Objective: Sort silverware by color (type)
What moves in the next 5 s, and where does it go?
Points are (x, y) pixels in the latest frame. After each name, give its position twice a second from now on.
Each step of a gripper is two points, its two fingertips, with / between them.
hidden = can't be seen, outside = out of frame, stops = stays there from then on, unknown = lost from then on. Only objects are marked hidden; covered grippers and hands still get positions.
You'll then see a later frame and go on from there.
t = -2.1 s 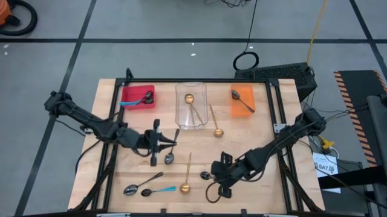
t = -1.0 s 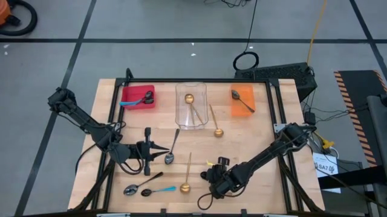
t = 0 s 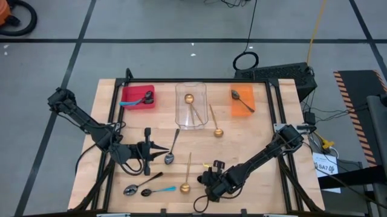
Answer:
black spoon: (212, 180) hidden hidden (232, 116) (242, 99) (245, 93) (244, 92) (243, 95) (243, 97) (238, 100) (236, 100)
robot's left gripper: (170, 150)/(169, 152) (170, 145)/(170, 146) (172, 131)/(172, 132) (168, 105)/(168, 106) (160, 90)/(161, 92) (156, 90)/(156, 91) (155, 90)/(156, 91) (154, 91)/(155, 92) stops
robot's right gripper: (212, 180)/(212, 180) (213, 170)/(213, 170) (218, 140)/(218, 140) (225, 112)/(225, 112) (237, 97)/(237, 97) (242, 90)/(242, 90) (243, 89)/(243, 89) (241, 91)/(241, 91) (239, 92)/(239, 92) (238, 91)/(240, 91) (235, 89)/(238, 88)

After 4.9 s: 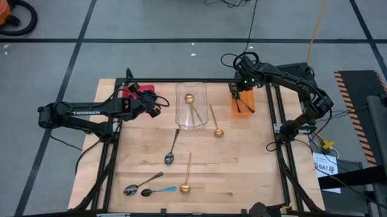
gold spoon: (216, 124) (216, 124) (216, 124) (216, 124) (216, 124) (215, 122) (215, 120) (216, 130) (218, 140) (215, 144) (212, 147)
clear plastic container: (191, 105) (191, 105) (191, 105) (191, 105) (191, 105) (191, 105) (191, 105) (187, 107) (184, 108) stops
gold spoon: (193, 107) (193, 107) (193, 107) (193, 107) (193, 107) (193, 107) (193, 107) (189, 109) (186, 110) stops
gold spoon: (191, 109) (191, 109) (191, 109) (191, 109) (191, 109) (191, 109) (191, 109) (187, 111) (183, 113) stops
robot's left gripper: (153, 92)/(154, 93) (156, 102)/(157, 103) (162, 120)/(162, 122) (164, 131)/(165, 132) (169, 119)/(169, 121) (169, 117)/(169, 118) (170, 116)/(170, 118) (173, 119)/(174, 120) (177, 127)/(177, 128) (183, 138)/(182, 140) (191, 142)/(190, 146)
robot's right gripper: (236, 90)/(239, 90) (226, 87)/(228, 86) (219, 107)/(220, 105) (218, 126)/(219, 124) (220, 135)/(220, 131) (217, 138)/(217, 131) (217, 133)/(217, 132) (221, 139)/(221, 139) (229, 148)/(229, 148) (228, 153)/(228, 153) (225, 154)/(225, 154)

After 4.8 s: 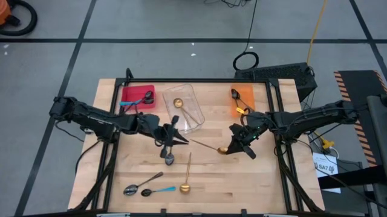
gold spoon: (212, 147) (211, 148) (207, 142) (207, 142) (204, 139) (197, 125) (190, 112) (188, 112) (189, 125) (186, 127) (187, 132)
robot's left gripper: (189, 142)/(188, 144) (192, 142)/(190, 148) (199, 141)/(198, 147) (202, 138)/(200, 144) (201, 141)/(200, 142) (200, 133)/(200, 134) (181, 111)/(182, 112) (179, 111)/(179, 112) (181, 123)/(181, 124) (177, 127)/(177, 127) (178, 132)/(178, 133)
robot's right gripper: (226, 154)/(226, 154) (224, 153)/(224, 153) (220, 150)/(220, 150) (220, 149)/(220, 149) (218, 146)/(218, 146) (215, 138)/(214, 133) (218, 114)/(220, 108) (211, 114)/(211, 107) (204, 126)/(203, 119) (202, 133)/(201, 126) (193, 136)/(193, 129)

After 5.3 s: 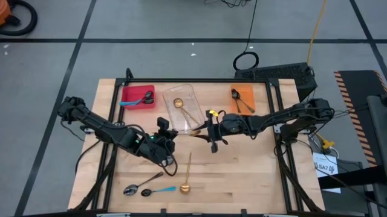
gold spoon: (187, 133) (190, 136) (193, 128) (196, 121) (197, 120) (195, 118) (197, 123) (197, 127) (197, 129) (198, 130) (205, 124)
robot's left gripper: (178, 132)/(178, 133) (179, 130)/(179, 133) (180, 131)/(180, 135) (188, 121)/(188, 125) (189, 123)/(189, 126) (186, 120)/(185, 124) (184, 125)/(184, 130) (188, 129)/(187, 138) (186, 133)/(185, 137) (191, 135)/(191, 136) (193, 126)/(193, 127)
robot's right gripper: (193, 135)/(192, 130) (193, 134)/(193, 133) (202, 126)/(201, 126) (206, 119)/(206, 119) (206, 118)/(206, 118) (206, 117)/(206, 117) (207, 122)/(206, 122) (207, 126)/(207, 126) (207, 127)/(207, 127) (208, 126)/(206, 128) (215, 110)/(213, 110)

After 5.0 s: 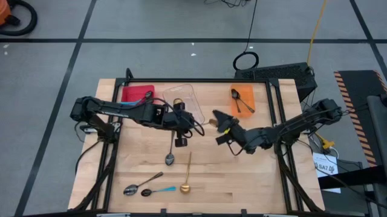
gold spoon: (205, 124) (202, 116) (201, 107) (202, 100) (199, 99) (193, 99) (190, 99) (187, 98) (186, 97) (184, 93) (181, 87)
robot's left gripper: (193, 126)/(193, 127) (193, 116)/(193, 117) (190, 113)/(191, 114) (196, 106)/(197, 107) (193, 104)/(194, 105) (179, 102)/(180, 103) (180, 101)/(181, 101) (183, 104)/(184, 105) (183, 103)/(184, 104) (180, 101)/(184, 106) (159, 90)/(165, 95)
robot's right gripper: (215, 110)/(213, 110) (238, 85)/(243, 82) (221, 108)/(223, 105) (213, 109)/(214, 106) (207, 99)/(209, 98) (203, 101)/(205, 99) (185, 101)/(189, 96) (181, 97)/(185, 93) (182, 96)/(183, 95) (186, 90)/(187, 89) (183, 81)/(183, 81)

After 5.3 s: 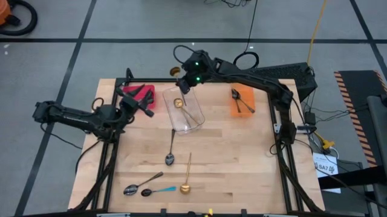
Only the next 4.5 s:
gold spoon: (178, 83) (180, 102) (181, 107) stops
robot's left gripper: (146, 84)/(151, 89) (146, 84)/(152, 88) (146, 83)/(152, 88) (146, 83)/(152, 88) (146, 84)/(152, 88) (146, 84)/(152, 88) (149, 88)/(154, 93) (150, 90)/(155, 95) (158, 103)/(162, 107) (171, 141)/(172, 146)
robot's right gripper: (177, 84)/(177, 84) (178, 101)/(178, 101) (180, 108)/(180, 108) (181, 107)/(181, 107) (181, 107)/(182, 107) (180, 105)/(182, 104) (181, 106)/(183, 103) (201, 113)/(203, 110) (211, 117)/(212, 113) (212, 117)/(212, 113)

